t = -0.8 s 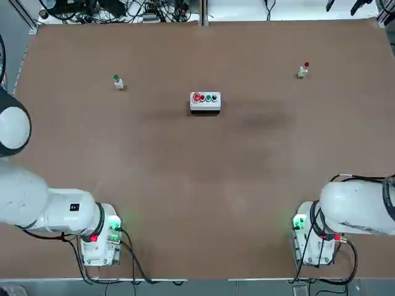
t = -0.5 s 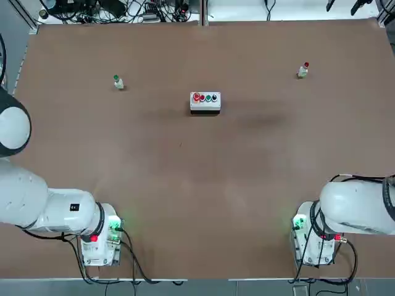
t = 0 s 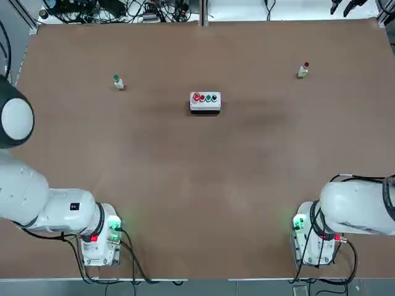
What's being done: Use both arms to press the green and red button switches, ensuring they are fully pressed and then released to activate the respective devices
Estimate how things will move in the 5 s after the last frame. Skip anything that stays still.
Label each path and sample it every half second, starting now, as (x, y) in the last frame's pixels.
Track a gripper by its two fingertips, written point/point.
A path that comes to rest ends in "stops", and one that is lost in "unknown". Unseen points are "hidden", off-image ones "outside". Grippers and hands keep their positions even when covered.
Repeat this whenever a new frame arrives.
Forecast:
left gripper: (73, 20)/(90, 17) (90, 31)/(100, 30) (103, 47)/(106, 46) (109, 62)/(111, 62) (114, 73)/(115, 73) (115, 78)/(117, 78) stops
right gripper: (331, 14)/(344, 17) (335, 19)/(337, 20) (324, 32)/(326, 33) (322, 38)/(324, 39) (316, 45)/(318, 46) (312, 55)/(314, 55) (309, 61)/(310, 62) (307, 64)/(309, 64) stops

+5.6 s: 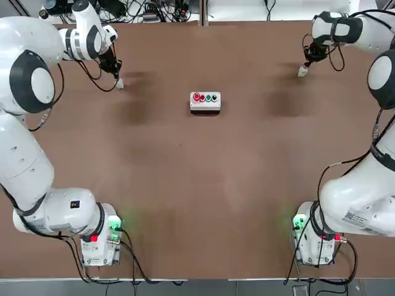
left gripper: (117, 80)/(118, 80) (117, 80)/(118, 80) (117, 80)/(118, 80) (116, 80)/(118, 80) (116, 79)/(117, 79) (114, 77)/(116, 76) (113, 74)/(115, 74) (101, 60)/(109, 58) (86, 41)/(101, 39) (71, 23)/(94, 20) (66, 19)/(91, 15)
right gripper: (305, 66)/(307, 67) (305, 66)/(307, 67) (305, 66)/(307, 67) (305, 67)/(307, 67) (306, 65)/(308, 66) (308, 62)/(310, 63) (310, 59)/(312, 60) (311, 48)/(318, 50) (311, 36)/(324, 38) (311, 23)/(331, 26) (320, 14)/(344, 17)

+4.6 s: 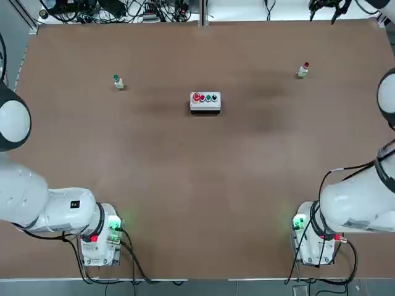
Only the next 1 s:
right gripper: (311, 20)/(332, 24) (323, 13)/(347, 15) (325, 9)/(349, 12)

